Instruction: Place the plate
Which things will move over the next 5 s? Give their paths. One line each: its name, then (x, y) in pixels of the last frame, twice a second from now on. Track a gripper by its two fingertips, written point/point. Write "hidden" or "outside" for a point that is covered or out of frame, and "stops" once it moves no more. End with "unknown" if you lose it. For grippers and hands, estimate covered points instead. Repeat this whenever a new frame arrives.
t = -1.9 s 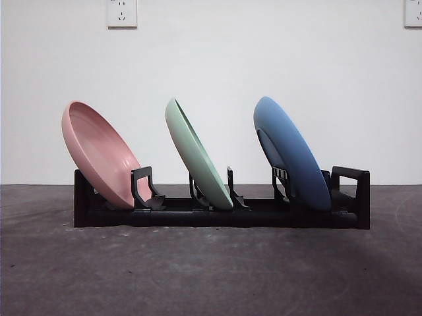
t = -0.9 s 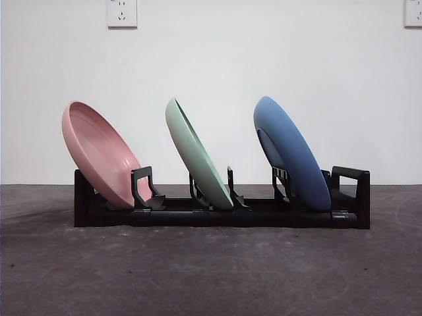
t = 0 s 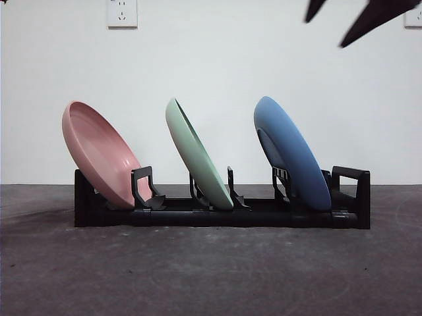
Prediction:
blue plate: (292, 153) (292, 153) (292, 153) (290, 120) (288, 36) (310, 3) (334, 49) (297, 121) (245, 196) (209, 237) (213, 252)
right gripper: (306, 22)/(341, 47) (257, 80)/(284, 96) (254, 105)/(268, 111) (258, 74)/(264, 73) (259, 1)/(264, 0) outside (305, 26)/(313, 20) (263, 105)/(270, 96) (210, 204)/(216, 192) (199, 274)/(206, 258) (204, 285)/(219, 263)

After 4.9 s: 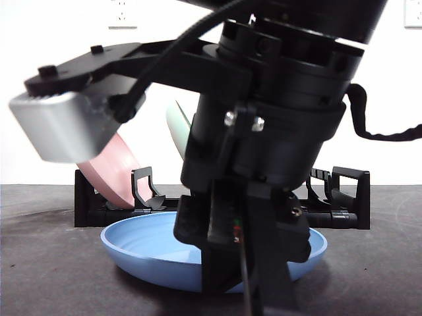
pink plate: (105, 155) (105, 155) (105, 155) (105, 155) (105, 155) (105, 154) (99, 133) (92, 74) (76, 47) (96, 65) (145, 166)
left gripper: outside outside outside (33, 48)/(72, 37) (58, 98)/(94, 96) (65, 114)/(94, 113) (65, 94)/(73, 94) (46, 42)/(53, 43) (21, 14)/(28, 15) (6, 32)/(12, 32) (49, 149)/(65, 145)
right gripper: (211, 294)/(216, 274) (179, 248)/(230, 217) (310, 26)/(338, 32) (371, 49)/(404, 59) (371, 49)/(404, 59) (371, 49)/(404, 59) (371, 49)/(404, 59) (372, 50)/(404, 60) (373, 51)/(405, 61) stops

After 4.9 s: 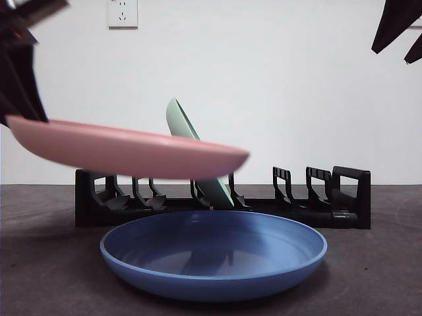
pink plate: (127, 149) (203, 220) (214, 245) stops
green plate: (198, 155) (198, 155) (198, 155) (198, 155) (198, 155) (198, 155) (198, 155) (198, 155) (195, 150) (190, 92) (197, 38)
left gripper: (32, 135)/(48, 129) (101, 197)/(118, 197) (97, 212)/(135, 199) (71, 142)/(130, 116) outside outside outside outside outside outside outside
right gripper: (375, 53)/(407, 63) (375, 53)/(407, 63) (372, 52)/(405, 64) (345, 45)/(376, 61) (265, 39)/(297, 65) (184, 61)/(214, 84) (166, 86)/(194, 104) (158, 102)/(179, 112) (160, 102)/(171, 105) outside outside

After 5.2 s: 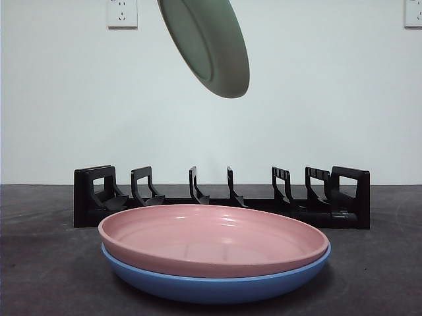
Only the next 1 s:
green plate: (203, 28) (230, 16) (244, 148)

